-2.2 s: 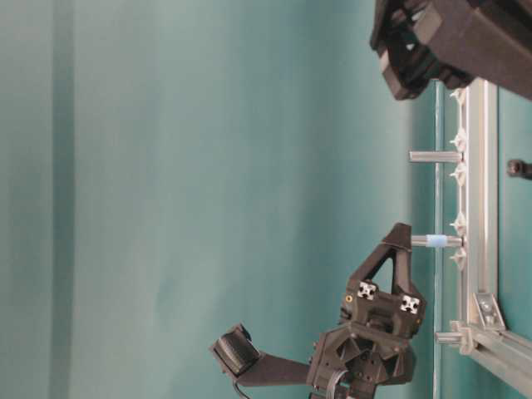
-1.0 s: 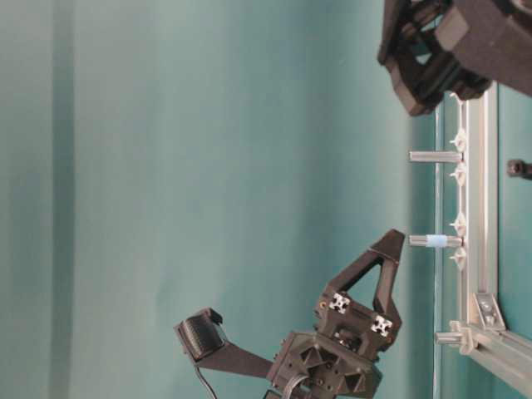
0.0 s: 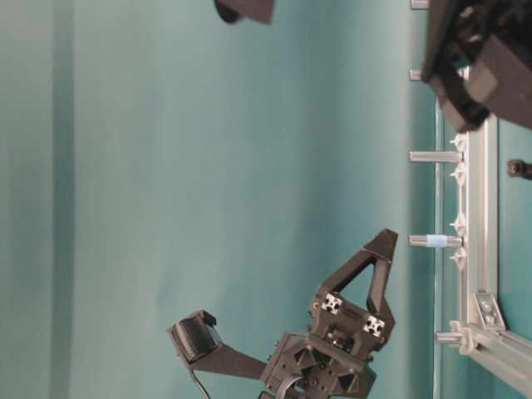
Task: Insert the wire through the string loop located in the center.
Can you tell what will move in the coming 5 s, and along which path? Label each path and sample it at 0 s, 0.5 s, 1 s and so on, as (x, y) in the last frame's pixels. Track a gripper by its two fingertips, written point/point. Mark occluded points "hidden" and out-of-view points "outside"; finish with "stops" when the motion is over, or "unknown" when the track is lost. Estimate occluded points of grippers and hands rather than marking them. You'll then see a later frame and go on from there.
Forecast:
left gripper: (393, 231)/(391, 229) (395, 231)/(393, 230) (398, 232)/(396, 230) (399, 232)/(397, 231) (400, 233)/(397, 231) (401, 234)/(398, 232) (400, 233)/(397, 232) (399, 233)/(397, 231) (400, 233)/(398, 232) (404, 235)/(401, 234) (406, 237)/(403, 235)

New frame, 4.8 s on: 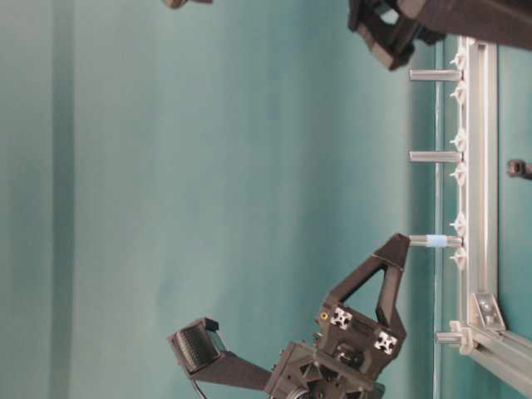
left gripper: (405, 236)/(402, 234) (407, 238)/(405, 236) (407, 238)/(405, 236) (407, 238)/(405, 236) (408, 238)/(405, 236) (410, 237)/(407, 235) (413, 237)/(410, 235) (415, 237)/(411, 235) (421, 235)/(417, 233) (456, 240)/(450, 237) (472, 255)/(465, 251)

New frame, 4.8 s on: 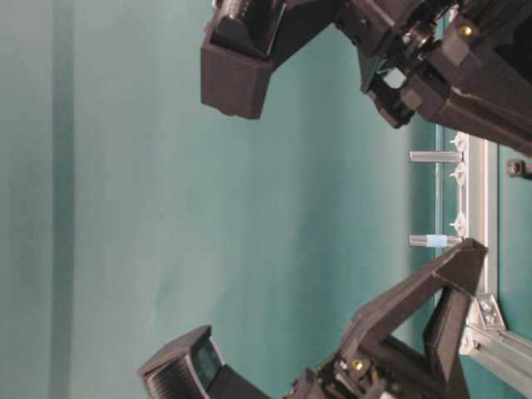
left gripper: (482, 244)/(476, 240) (457, 272)/(449, 267) (477, 287)/(468, 282) (504, 285)/(488, 275) (530, 283)/(507, 268) outside outside outside outside outside outside

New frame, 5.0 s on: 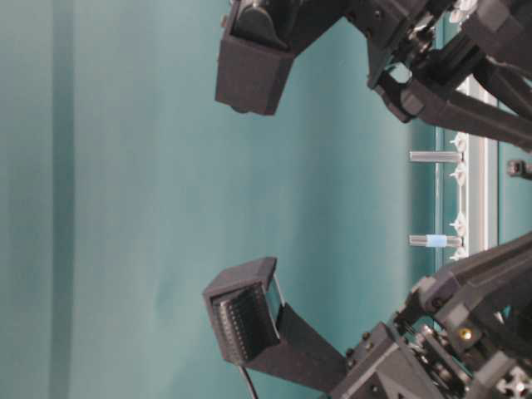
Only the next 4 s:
black zip-tie loop: (520, 169) (520, 169) (520, 169) (524, 174) (525, 184) (527, 181) (526, 178) (524, 175) (523, 172)
right gripper: outside outside (527, 131)/(530, 98) (529, 126)/(530, 93) (530, 125)/(530, 91) (530, 124)/(530, 91) (530, 122)/(530, 88) (530, 120)/(530, 86) (530, 118)/(530, 83)

